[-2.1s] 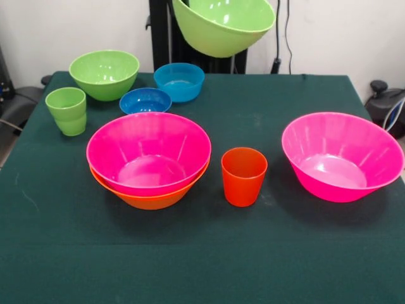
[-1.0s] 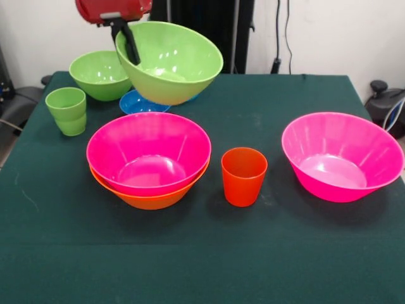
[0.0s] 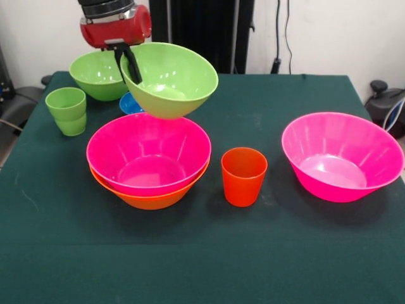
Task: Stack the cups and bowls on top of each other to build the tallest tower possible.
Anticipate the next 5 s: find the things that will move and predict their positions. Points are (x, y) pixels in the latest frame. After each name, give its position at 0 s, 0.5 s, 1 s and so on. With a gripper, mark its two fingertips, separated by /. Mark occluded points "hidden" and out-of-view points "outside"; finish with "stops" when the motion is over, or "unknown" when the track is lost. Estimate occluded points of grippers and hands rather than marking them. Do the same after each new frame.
green bowl: (169, 80) (169, 90) (163, 106) (163, 116) (166, 121) (155, 127) (142, 132) (141, 151) stops
gripper: (134, 81)/(134, 81) (137, 93)/(137, 93) (130, 111)/(130, 111) (130, 122)/(130, 122) (136, 126)/(136, 126) (122, 133)/(122, 133) (110, 135)/(110, 135) (116, 133)/(97, 136) (116, 133)/(97, 136) (119, 127)/(99, 130) (135, 120)/(113, 123)

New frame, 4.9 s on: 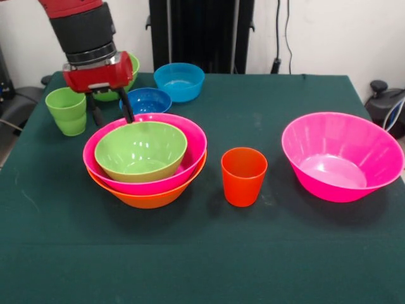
large pink bowl: (342, 156) (342, 156) (342, 156) (342, 156) (342, 156) (342, 156) (342, 156) (315, 135) (307, 136) (307, 138) (303, 143)
gripper: (130, 121)/(109, 124) (164, 119)/(142, 122) (206, 118)/(185, 119) (237, 112)/(216, 111) (274, 113)/(253, 112) (301, 120)/(279, 120) (296, 134)/(276, 133) (274, 149)/(256, 147) (263, 152)/(259, 152) (263, 152)/(259, 152) (251, 129)/(251, 129)

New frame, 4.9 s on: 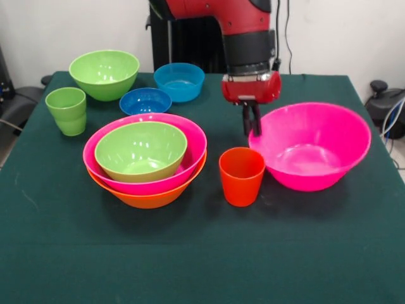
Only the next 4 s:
large pink bowl: (309, 146) (277, 130) (259, 112) (237, 96) (222, 73) (224, 65) (220, 71) (204, 83) (187, 84)
orange cup: (242, 176) (233, 173) (230, 172) (233, 171) stops
gripper: (255, 135)/(253, 135) (235, 95)/(235, 95) (217, 74)/(217, 74) (197, 57)/(197, 57) (181, 31)/(181, 31) (185, 20)/(185, 20) (178, 31)/(178, 31) (157, 49)/(157, 49) (132, 48)/(132, 48)

